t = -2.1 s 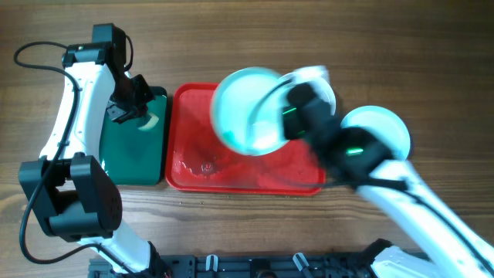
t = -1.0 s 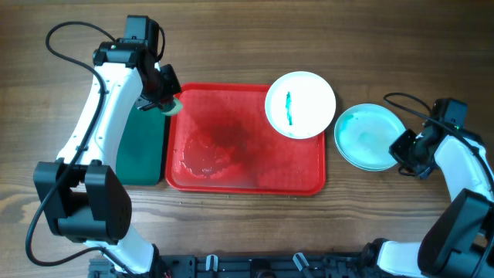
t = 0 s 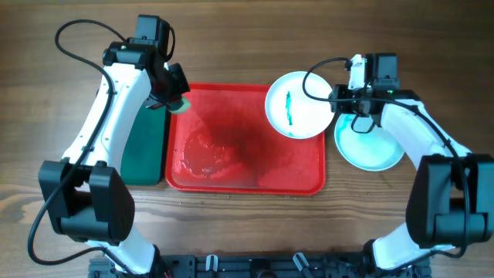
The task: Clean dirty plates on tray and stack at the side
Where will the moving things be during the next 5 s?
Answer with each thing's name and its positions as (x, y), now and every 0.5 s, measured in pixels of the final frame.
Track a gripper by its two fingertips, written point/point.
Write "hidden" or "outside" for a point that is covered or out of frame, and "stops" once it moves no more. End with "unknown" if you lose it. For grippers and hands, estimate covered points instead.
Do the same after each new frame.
white plate: (300, 105) (299, 105) (282, 121) (255, 133) (243, 136) (239, 137) (235, 138) stops
green sponge: (179, 104) (179, 104) (179, 104) (179, 104) (179, 106) (186, 113) (199, 125) (211, 136) (219, 149) (228, 153) (228, 149)
robot's left gripper: (176, 96)/(176, 96) (176, 96)/(176, 96) (176, 96)/(176, 96) (176, 96)/(176, 96) (176, 96)/(176, 96) (182, 99)/(182, 99) (189, 103)/(189, 103) (211, 128)/(211, 128) (215, 143)/(215, 143) (234, 152)/(234, 152) (221, 129)/(221, 129)
robot's right gripper: (331, 97)/(344, 98) (331, 105)/(331, 105) (315, 118)/(315, 118) (282, 136)/(282, 136) (273, 134)/(280, 136) (264, 135)/(273, 136) (265, 136)/(266, 136) stops

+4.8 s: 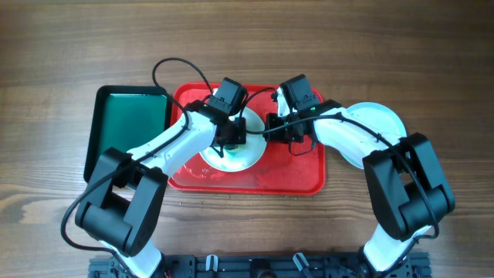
white plate: (232, 139) (232, 140) (233, 141) (232, 139) (230, 138) (229, 138) (229, 139) (231, 140) (228, 137) (224, 148) (227, 150)
green sponge: (233, 147) (221, 152) (221, 156) (218, 151) (215, 145) (218, 142) (239, 141) (249, 151) (225, 131) (201, 152) (218, 164)
robot's left gripper: (233, 136)/(233, 136) (211, 140)/(211, 140) (218, 148)/(218, 148) (246, 147)/(246, 147) (226, 135)/(226, 135) (214, 136)/(214, 136) (243, 130)/(243, 130) (257, 143)/(257, 143) (223, 124)/(223, 124) (201, 148)/(201, 148) (224, 160)/(224, 160)

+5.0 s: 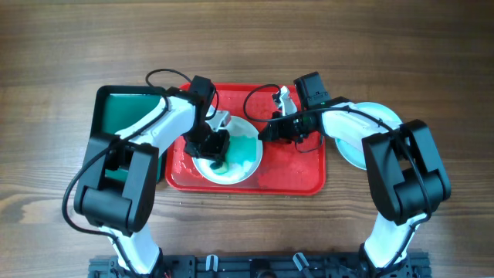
white plate: (227, 150) (226, 148) (221, 132) (206, 131) (207, 134) (208, 134) (211, 134) (215, 134) stops
green sponge: (218, 164) (242, 157) (234, 143) (213, 140) (212, 142) (213, 143) (215, 142) (217, 141) (215, 139) (208, 136) (200, 133)
robot's left gripper: (224, 160)/(224, 160) (245, 153)/(245, 153) (231, 133)/(231, 133) (205, 134)/(205, 134) (208, 138)/(208, 138) (209, 138)/(209, 138) (211, 137)/(211, 137) (214, 134)/(214, 134) (214, 132)/(214, 132) (235, 125)/(235, 125) (205, 119)/(205, 119)
robot's right gripper: (260, 138)/(260, 138) (260, 138)/(260, 138) (260, 137)/(260, 137) (260, 136)/(260, 136) (241, 119)/(251, 118) (239, 123)/(243, 123) (244, 131)/(244, 131) (251, 136)/(251, 136) stops

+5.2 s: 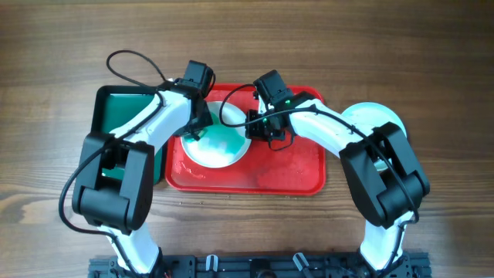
white plate: (216, 134) (220, 135) (224, 135) (222, 138) (224, 137) (224, 136) (253, 120) (269, 119) (274, 104) (281, 96) (271, 106)
green sponge: (197, 132) (221, 131) (245, 130) (218, 130) (230, 134) (197, 108) (194, 113) stops
robot's left gripper: (190, 127)/(190, 127) (221, 142)/(221, 142) (240, 127)/(240, 127) (210, 125)/(211, 125) (234, 127)/(234, 127) (197, 102)/(197, 102) (192, 105)/(192, 105) stops
robot's right gripper: (250, 134)/(250, 135) (256, 135)/(257, 135) (256, 135)/(256, 135) (255, 135)/(255, 135) (255, 136)/(256, 136) (255, 136)/(256, 136) (290, 119)/(290, 119) (303, 115)/(303, 115) (302, 104)/(302, 104) (306, 97)/(307, 97) (296, 103)/(296, 103)

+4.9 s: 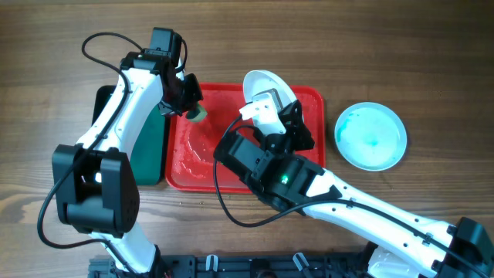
white plate: (272, 102) (271, 118) (320, 120) (369, 124) (371, 132) stops
green sponge: (196, 113) (196, 113) (196, 113) (193, 113) (187, 114) (155, 117) (135, 133) (137, 139) (136, 133) stops
robot's left gripper: (194, 105)/(194, 105) (194, 105)/(194, 105) (194, 105)/(194, 105) (194, 105)/(194, 105) (193, 106)/(193, 106) (153, 108)/(153, 108) (128, 126)/(129, 126) (107, 132)/(146, 126) (96, 102)/(141, 91) stops
robot's right gripper: (297, 102)/(297, 102) (297, 121)/(297, 121) (358, 116)/(358, 116) (405, 148)/(406, 149) (394, 148)/(413, 166) (349, 106)/(377, 116) (317, 110)/(347, 113) (319, 108)/(352, 110) (335, 86)/(378, 86) (361, 93)/(412, 91) (369, 83)/(423, 79)

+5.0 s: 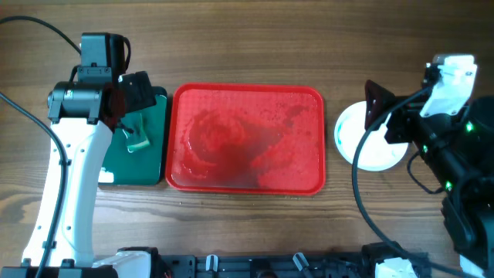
robot's left gripper: (96, 102)/(141, 91) (96, 102)/(141, 91) (96, 102)/(141, 91) (96, 102)/(141, 91) (95, 106)/(140, 95) (58, 145)/(114, 128) (73, 148)/(121, 133) (110, 147)/(153, 142) (119, 147)/(162, 145) (123, 148)/(165, 146) (124, 149)/(165, 145)
robot's right gripper: (369, 83)/(423, 79) (352, 117)/(400, 106) (331, 149)/(370, 138) stops

